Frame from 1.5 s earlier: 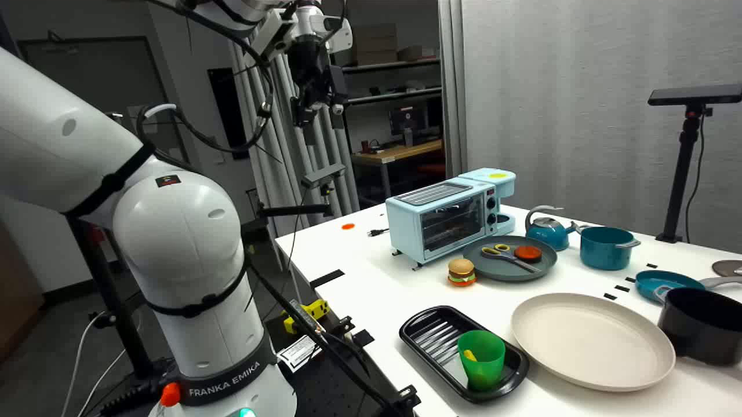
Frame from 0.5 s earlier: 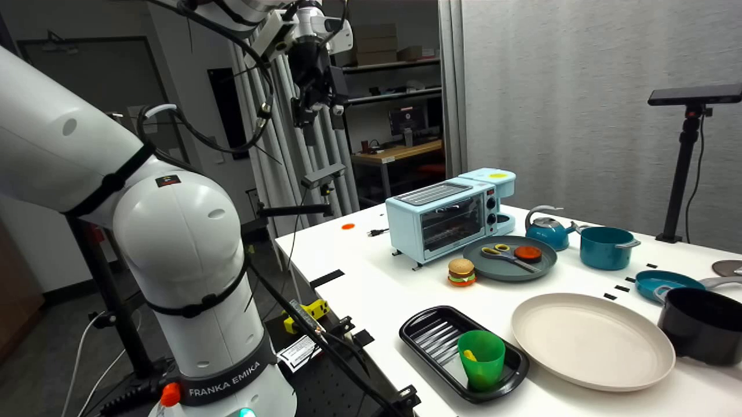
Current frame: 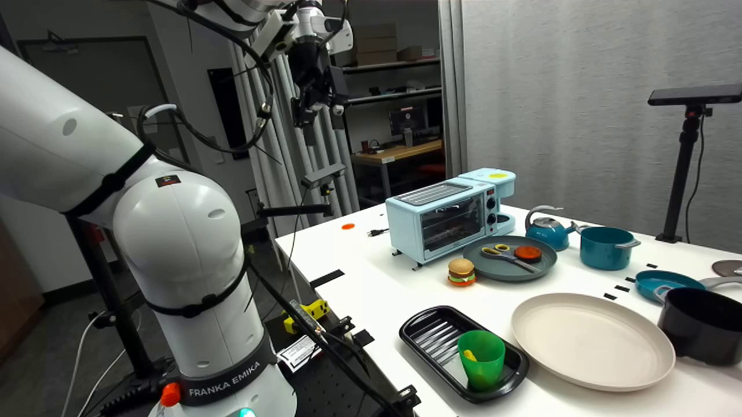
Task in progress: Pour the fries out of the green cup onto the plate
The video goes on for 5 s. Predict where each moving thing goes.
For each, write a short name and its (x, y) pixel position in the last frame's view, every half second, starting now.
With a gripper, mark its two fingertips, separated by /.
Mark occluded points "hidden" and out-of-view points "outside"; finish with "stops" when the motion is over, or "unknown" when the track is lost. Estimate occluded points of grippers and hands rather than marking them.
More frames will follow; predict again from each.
gripper: (340, 128)/(315, 143) (351, 140)/(326, 153) (370, 166)/(345, 173) (382, 186)/(358, 190) (382, 187)/(358, 191) (393, 203)/(367, 205) (422, 251)/(397, 245) (440, 281)/(417, 271) (437, 306)/(419, 293) (437, 308)/(420, 294) (447, 316)/(428, 296)

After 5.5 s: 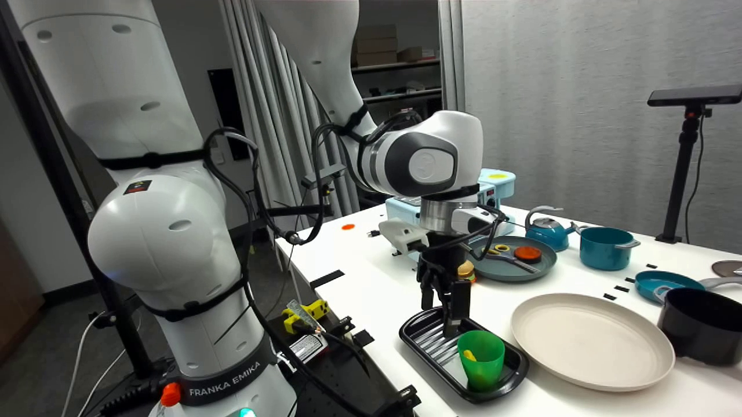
green cup: (482, 359) (482, 359) (482, 359) (481, 360) (481, 360) (488, 357) (491, 348) (509, 317) (544, 276) (563, 265) (553, 269)
yellow toy fry: (472, 359) (472, 359) hidden (472, 359) (472, 359) (477, 355) (481, 346) (496, 312) (533, 273) (559, 265) (560, 274)
gripper: (449, 334)/(428, 309) (455, 353)/(434, 326) (460, 369)/(442, 340) (479, 370)/(461, 341) (481, 370)/(464, 343) (488, 367)/(472, 345) (490, 359)/(475, 337) (507, 329)/(491, 305) (547, 288)/(529, 260) (572, 284)/(555, 253) (554, 294)/(540, 263)

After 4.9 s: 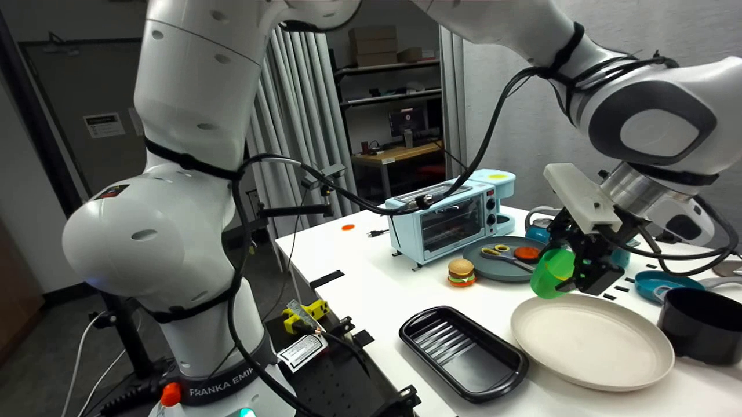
green cup: (555, 273) (545, 259) (534, 244) (529, 226) (534, 205) (542, 193) (545, 187) (549, 182) (551, 179) (554, 176) (557, 194)
yellow toy fry: (562, 278) (554, 264) (545, 250) (541, 234) (552, 243) (577, 336) (585, 356) (591, 371) stops
yellow toy fry: hidden hidden hidden hidden hidden (595, 341) (601, 349) (607, 358) stops
yellow toy fry: hidden hidden hidden hidden hidden hidden hidden (579, 307) (567, 325) (555, 343) (554, 344)
gripper: (560, 293)/(544, 262) (543, 294)/(532, 261) (531, 272)/(527, 240) (524, 243)/(528, 213) (526, 221)/(537, 193) (532, 208)/(546, 181) (536, 200)/(553, 172) (537, 197)/(555, 169) (539, 193)/(558, 165) (541, 191)/(561, 163) (544, 209)/(558, 178)

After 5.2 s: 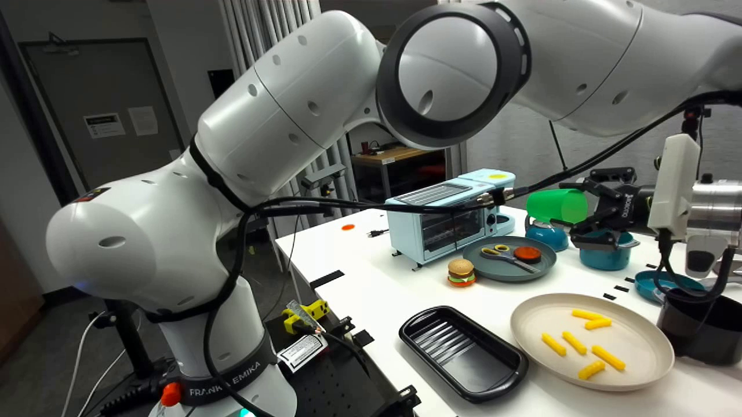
green cup: (558, 206) (582, 252) (627, 243) (663, 240) (635, 305) (619, 344) (626, 342) (639, 329) (646, 328) stops
gripper: (549, 226)/(559, 194) (577, 274)/(575, 240) (630, 270)/(612, 235) (680, 256)/(645, 225) (634, 327)/(608, 298) (616, 363)/(595, 332) (621, 358)/(603, 328) (637, 342)/(619, 313) (643, 343)/(625, 315) stops

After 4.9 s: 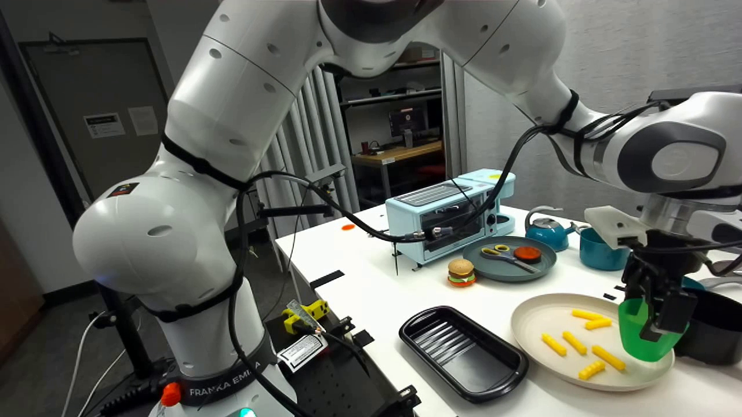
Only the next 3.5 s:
green cup: (650, 329) (648, 328) (643, 338) (637, 350) (633, 358) stops
yellow toy fry: (591, 371) (591, 371) (584, 369) (575, 367) (569, 366) stops
yellow toy fry: (607, 358) (607, 358) (598, 360) (587, 363) (580, 365) stops
gripper: (648, 342)/(630, 316) (646, 341)/(628, 315) (649, 342)/(626, 310) (648, 341)/(626, 310) (651, 328)/(629, 295) (636, 291)/(610, 259) (615, 282)/(588, 250) (615, 283)/(589, 251)

